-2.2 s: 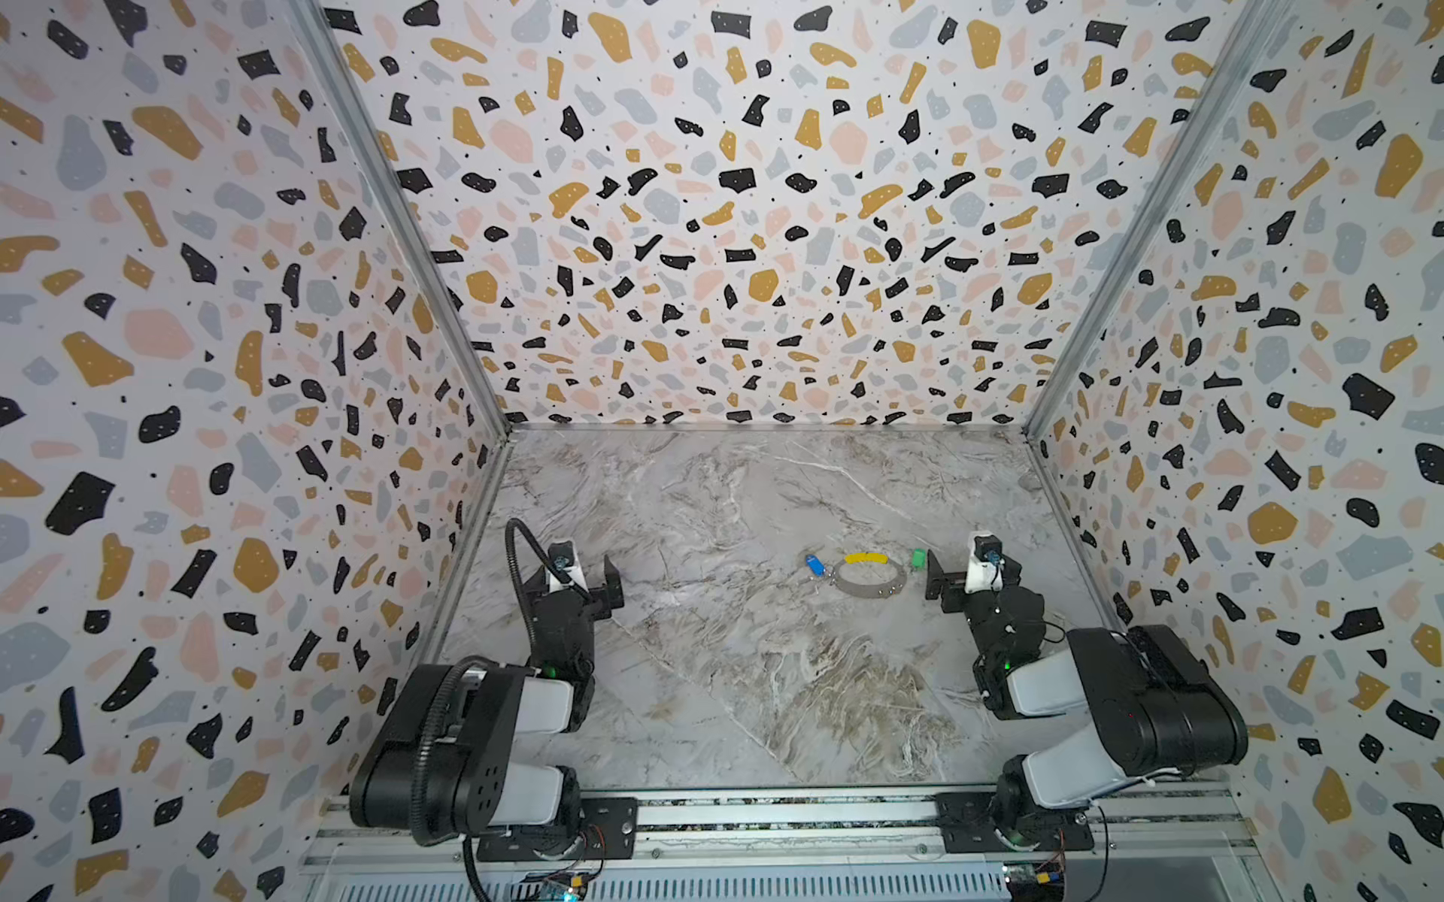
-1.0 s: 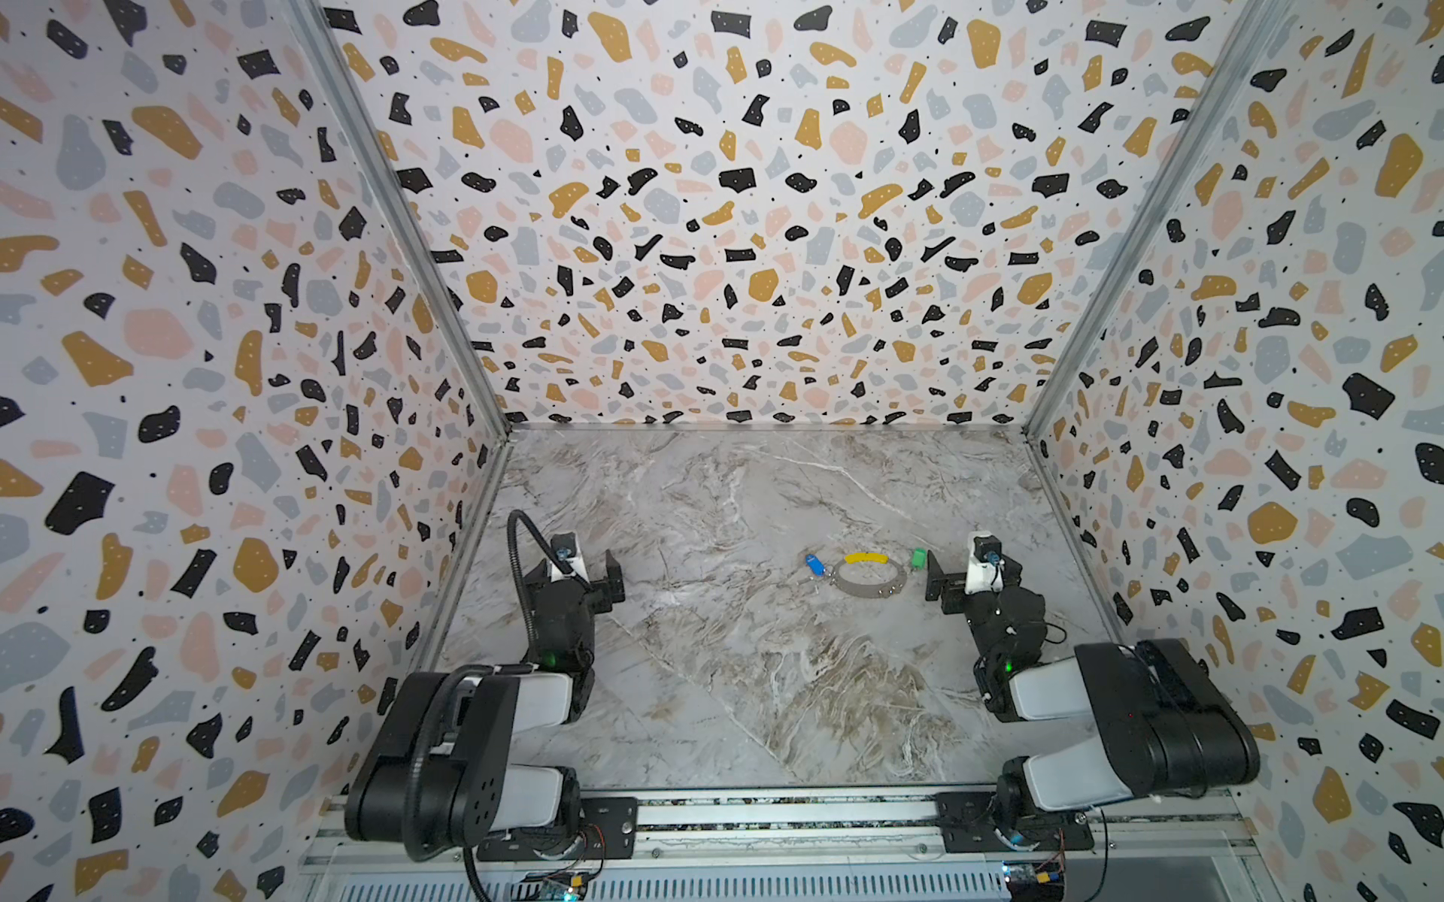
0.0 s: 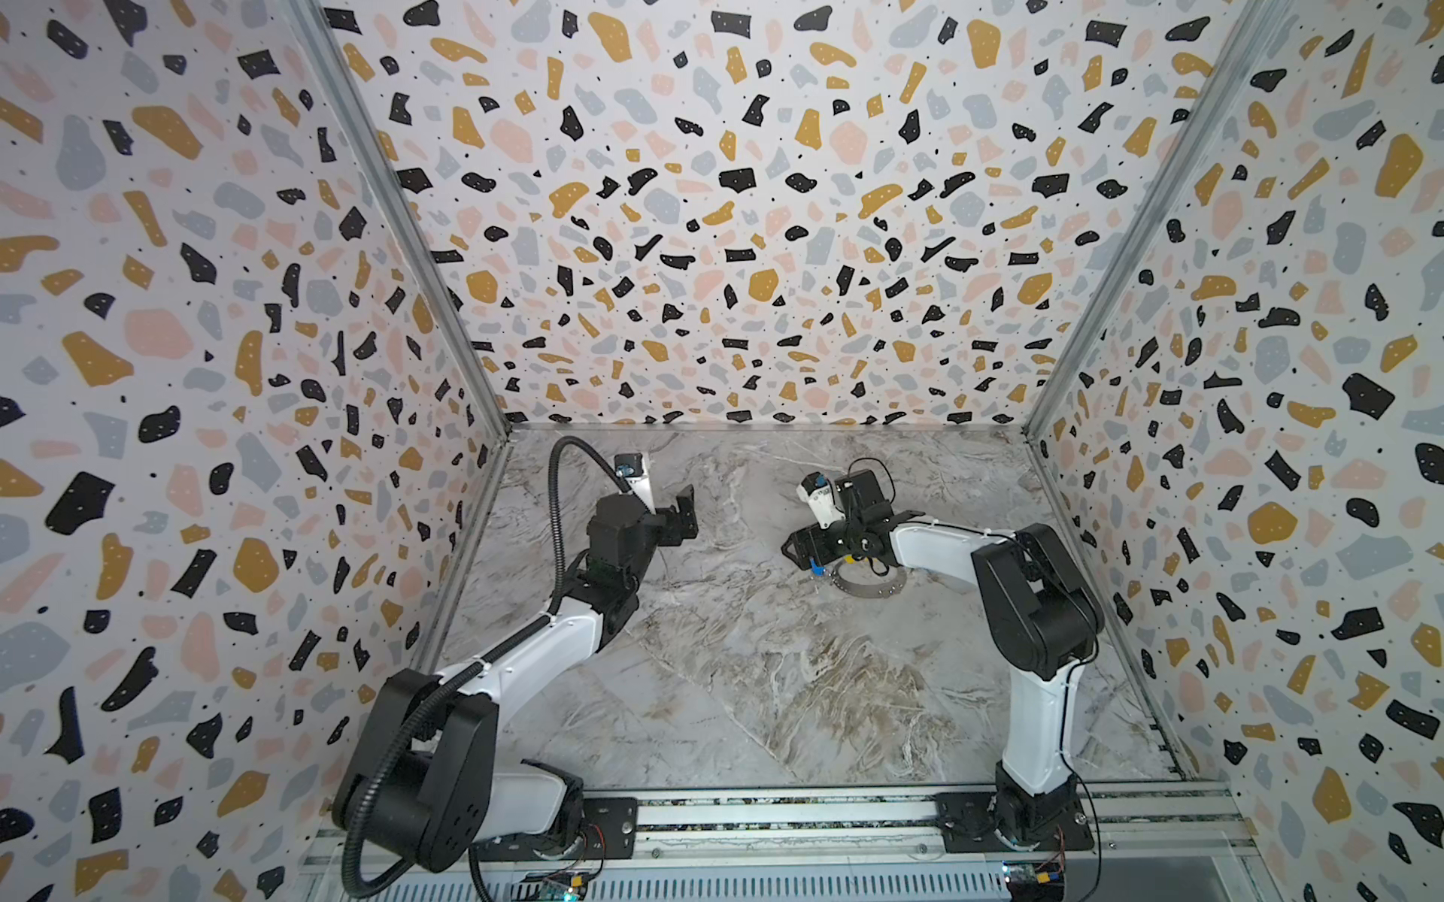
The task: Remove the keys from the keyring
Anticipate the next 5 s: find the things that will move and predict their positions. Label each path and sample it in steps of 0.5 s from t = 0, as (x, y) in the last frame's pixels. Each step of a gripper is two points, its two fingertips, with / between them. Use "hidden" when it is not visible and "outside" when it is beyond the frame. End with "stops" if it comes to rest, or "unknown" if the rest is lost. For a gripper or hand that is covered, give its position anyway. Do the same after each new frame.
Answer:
robot's left gripper: (634, 490)/(689, 490) (642, 493)/(695, 493) (656, 493)/(707, 494) (678, 493)/(725, 498) (679, 497)/(726, 503) (677, 502)/(724, 512) (789, 508)/(808, 518) (824, 561)/(835, 566) stops
robot's right gripper: (784, 545)/(818, 533) (777, 559)/(809, 548) (764, 589)/(792, 575) (785, 572)/(815, 559) (771, 595)/(800, 579) (757, 601)/(782, 588) (868, 521)/(892, 519) (895, 535)/(914, 535) stops

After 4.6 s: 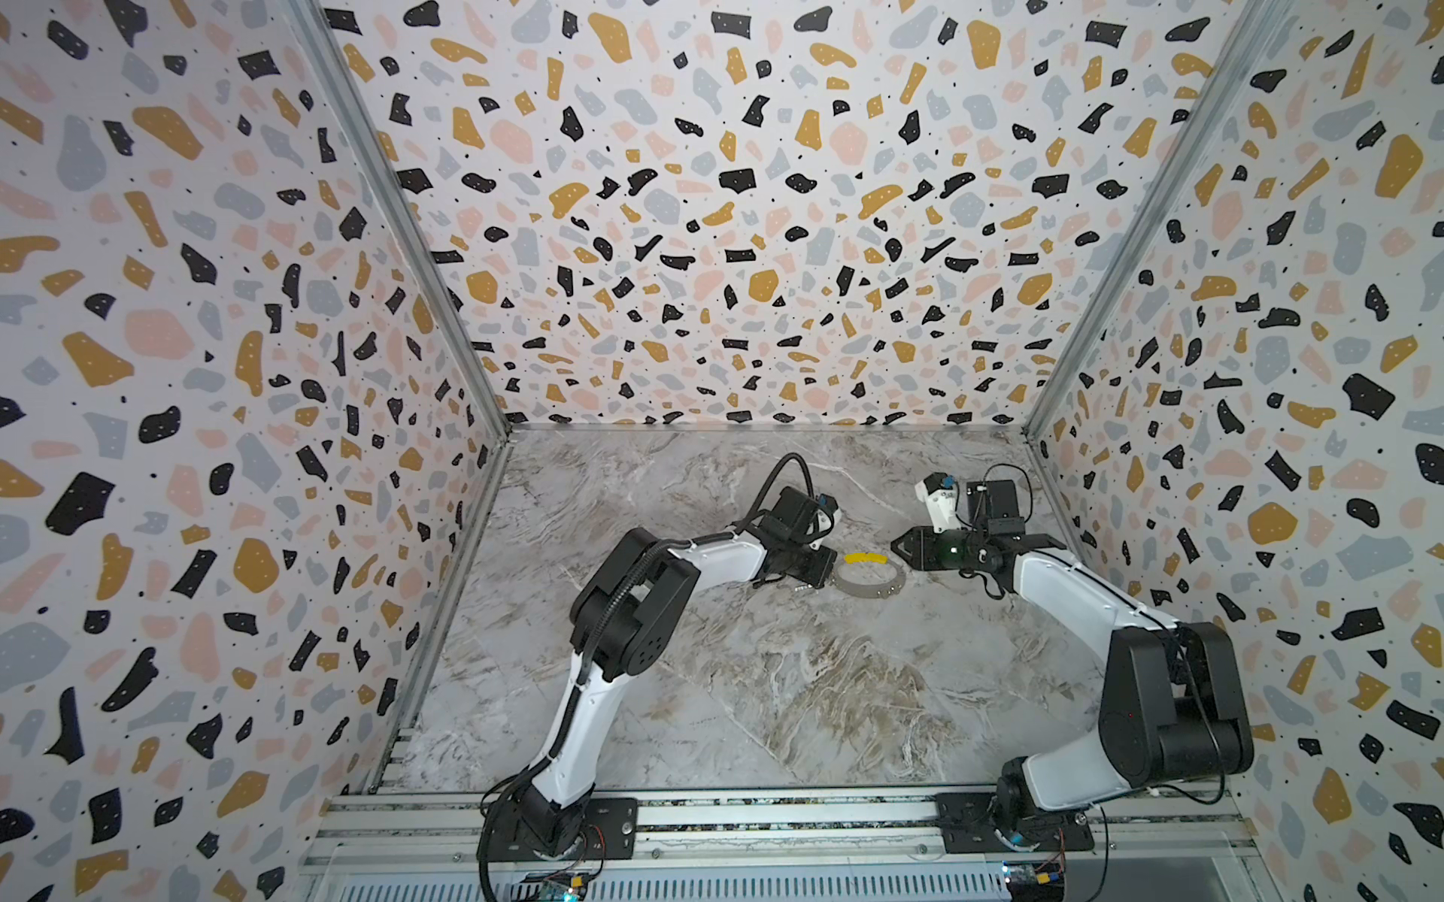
large metal keyring with yellow sleeve: (869, 575) (866, 564) (830, 541) (828, 543) (827, 552) (836, 558) (832, 563) (830, 562) (839, 561) (840, 556) (832, 552)
key with green tag: hidden hidden (792, 541) (830, 575) hidden (837, 593) hidden (830, 582) (841, 593) (843, 591) (819, 586)
robot's left gripper: (832, 570)/(832, 570) (838, 552)/(838, 552) (849, 514)/(849, 515) (838, 516)/(838, 517) (843, 522)/(843, 523) (844, 527)/(844, 528) (847, 533)/(847, 533) (848, 534)/(848, 535) (848, 522)/(851, 541) (809, 519)/(818, 541) (813, 516)/(825, 536)
robot's right gripper: (894, 542)/(906, 543) (892, 535)/(905, 533) (893, 524)/(904, 512) (883, 524)/(890, 511) (855, 532)/(859, 521) (853, 534)/(856, 524) (849, 537)/(850, 528) (848, 537)/(848, 534) stops

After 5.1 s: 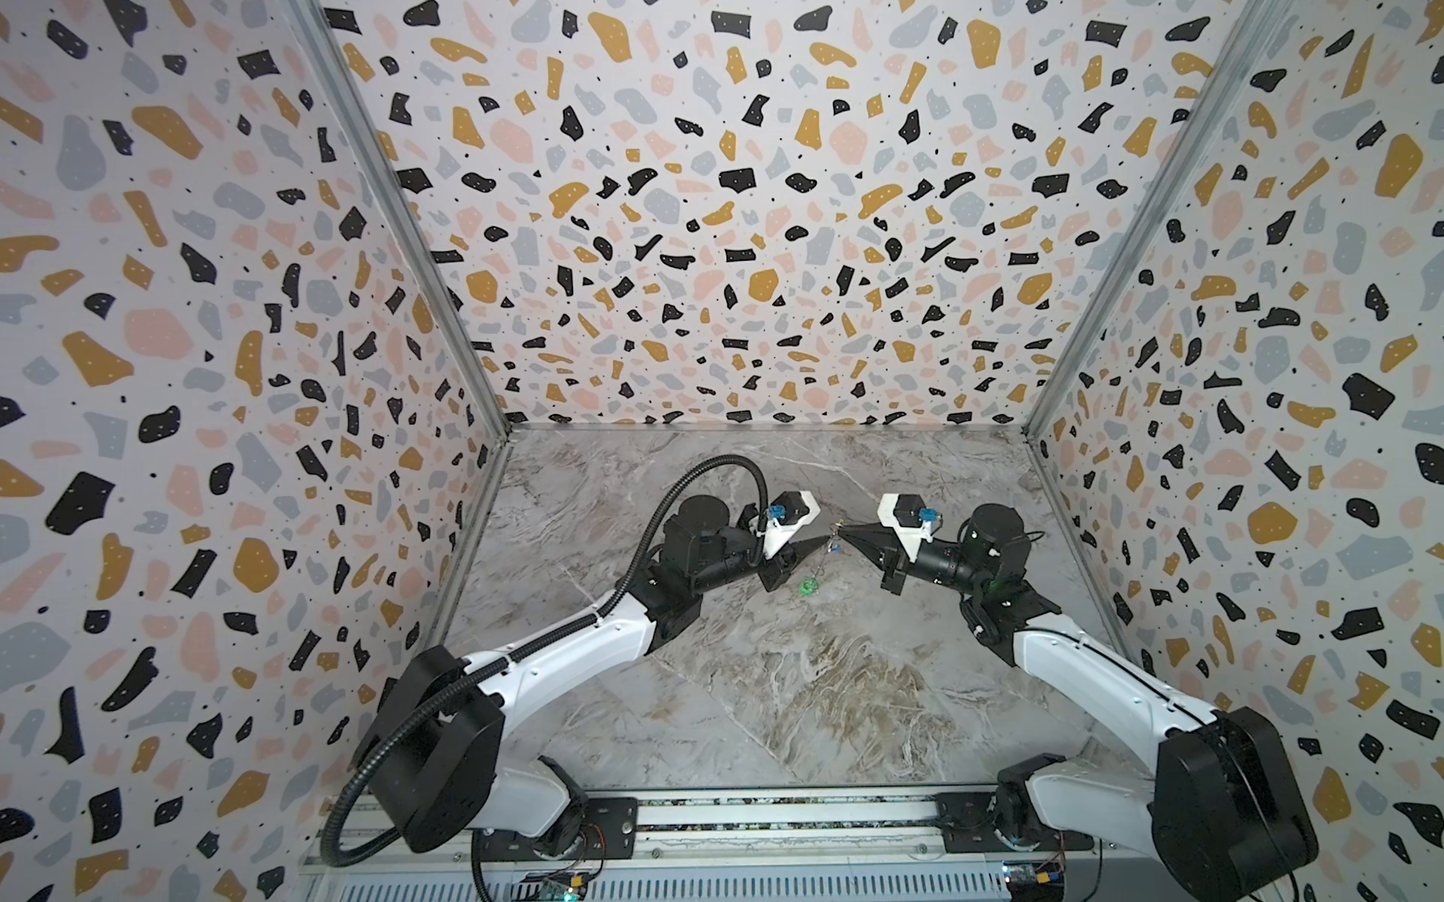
key with green tag: (808, 584) (848, 566) (824, 593) (815, 604) (805, 611) (805, 596) (822, 605) (817, 607) (805, 592) (800, 585) (796, 582)
robot's left gripper: (815, 517)/(827, 538) (813, 517)/(826, 535) (784, 508)/(799, 523) (785, 514)/(799, 529) (793, 533)/(806, 550) (795, 534)/(803, 545) (804, 526)/(811, 537) (814, 539)/(819, 548) (819, 539)/(823, 547) (823, 541)/(823, 542) (822, 534)/(822, 534)

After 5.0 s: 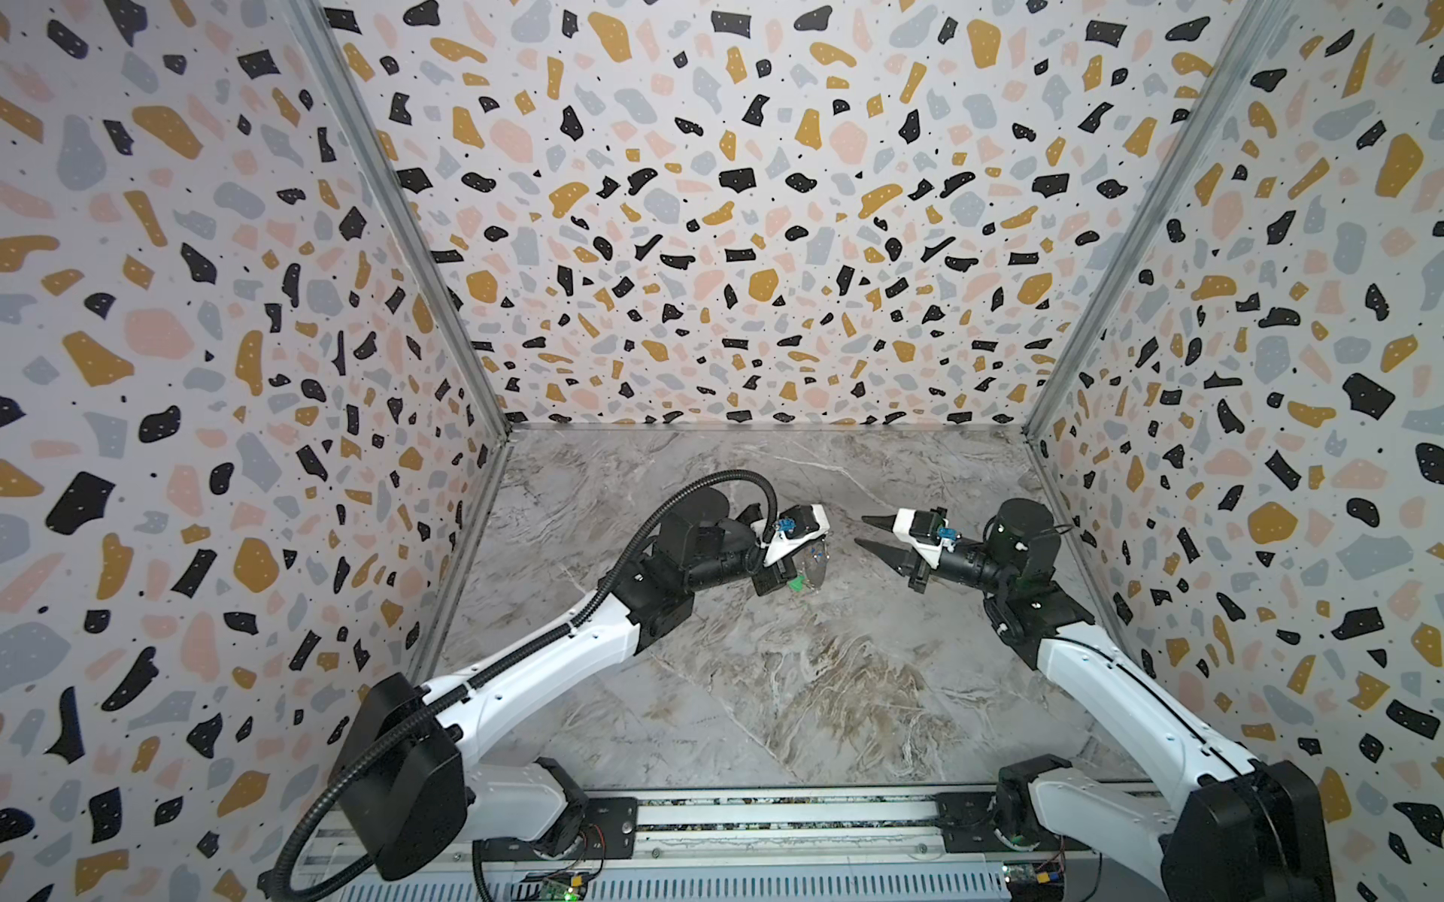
key with green tag: (797, 582) (795, 586) (811, 605) (811, 598) (809, 593) (816, 591) (825, 589) (792, 601) (815, 600) (800, 593) (811, 598)
robot's left gripper: (822, 535)/(822, 535) (822, 539)/(822, 540) (821, 542)/(821, 542) (822, 544)/(822, 544) (816, 524)/(822, 539) (801, 512)/(809, 526) (812, 525)/(818, 539) (820, 529)/(823, 537) stops
robot's right gripper: (855, 540)/(861, 521) (837, 545)/(840, 530) (831, 547)/(832, 537) (830, 545)/(830, 542) (832, 539)/(832, 539) (838, 534)/(838, 533) (837, 533)/(837, 533) (831, 539)/(831, 538) (830, 543)/(832, 527) (845, 533)/(849, 518) (833, 539)/(835, 530)

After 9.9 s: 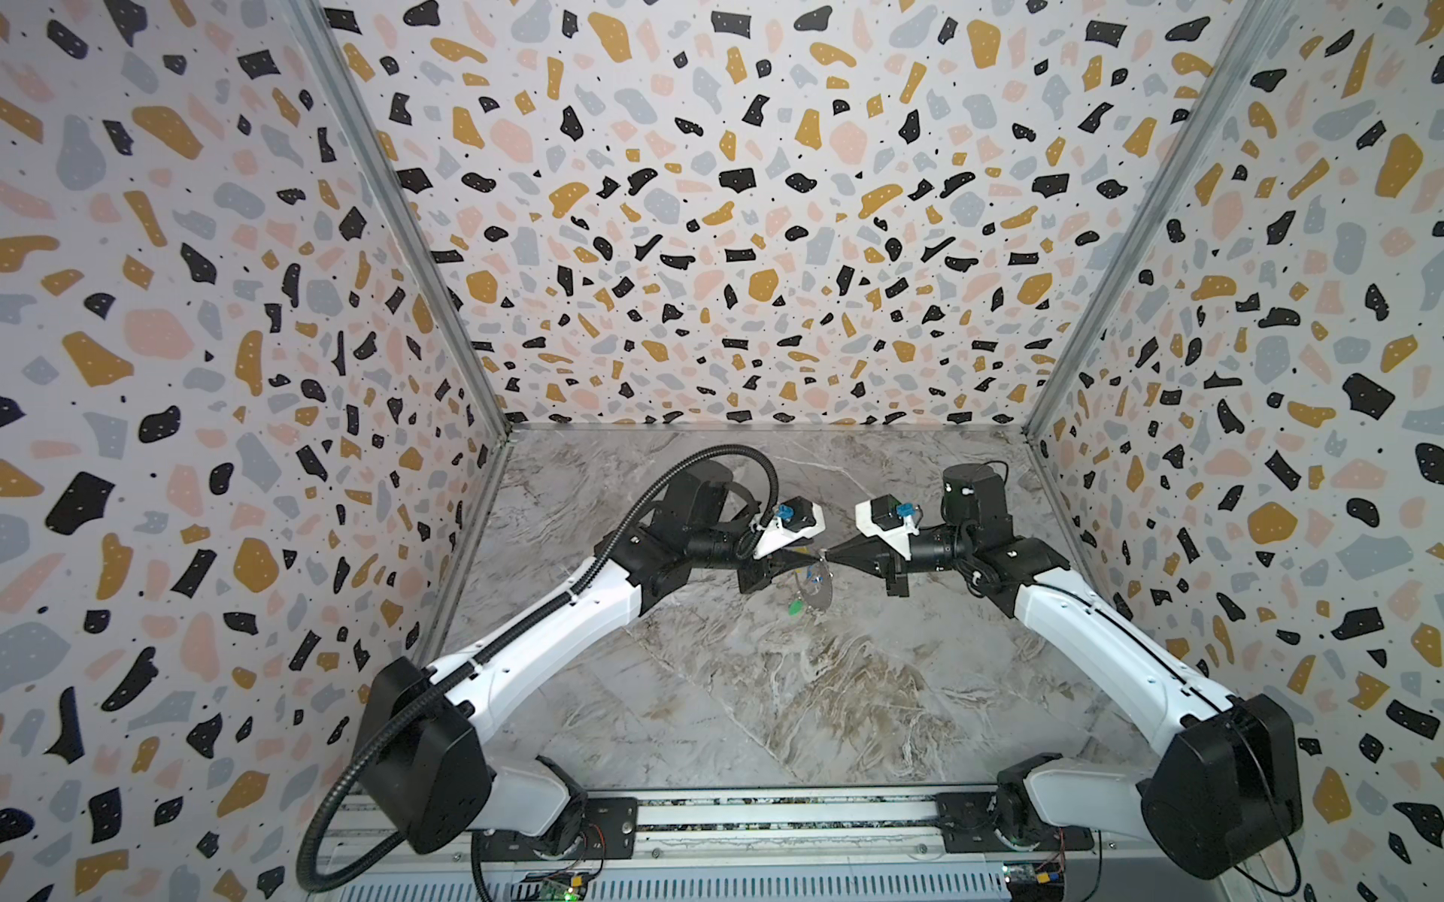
large metal keyring with yellow sleeve: (815, 584) (815, 579) (815, 575) (820, 577) (816, 575) (818, 566) (821, 566) (824, 567) (823, 562) (818, 555) (825, 550)
key with green tag: (797, 604) (799, 603) (802, 604) (824, 617) (816, 617) (819, 599) (829, 595) (839, 593) (848, 582) hidden hidden
robot's left gripper: (813, 544)/(816, 560) (802, 551)/(805, 560) (804, 541)/(813, 562) (807, 539)/(818, 561) (806, 539)/(817, 561) (788, 535)/(800, 554) (802, 538)/(813, 555) (813, 538)/(818, 546) (816, 535)/(822, 545) (814, 530)/(823, 546) (793, 521)/(805, 538)

